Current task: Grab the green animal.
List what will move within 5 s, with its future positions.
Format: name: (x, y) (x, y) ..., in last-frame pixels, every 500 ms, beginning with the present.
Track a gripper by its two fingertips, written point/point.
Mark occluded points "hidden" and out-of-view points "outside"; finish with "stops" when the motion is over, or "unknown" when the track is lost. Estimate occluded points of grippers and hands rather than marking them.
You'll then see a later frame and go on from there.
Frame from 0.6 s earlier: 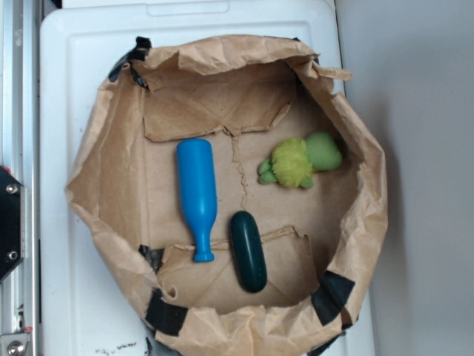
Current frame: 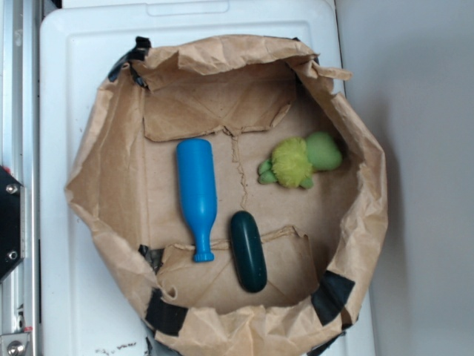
black robot gripper: outside outside outside outside (156, 135)/(150, 224) (221, 123)/(213, 210) (231, 111)/(222, 197) (251, 117)/(243, 200) (270, 122)/(263, 204) (297, 122)/(294, 202) (289, 130)/(294, 201)

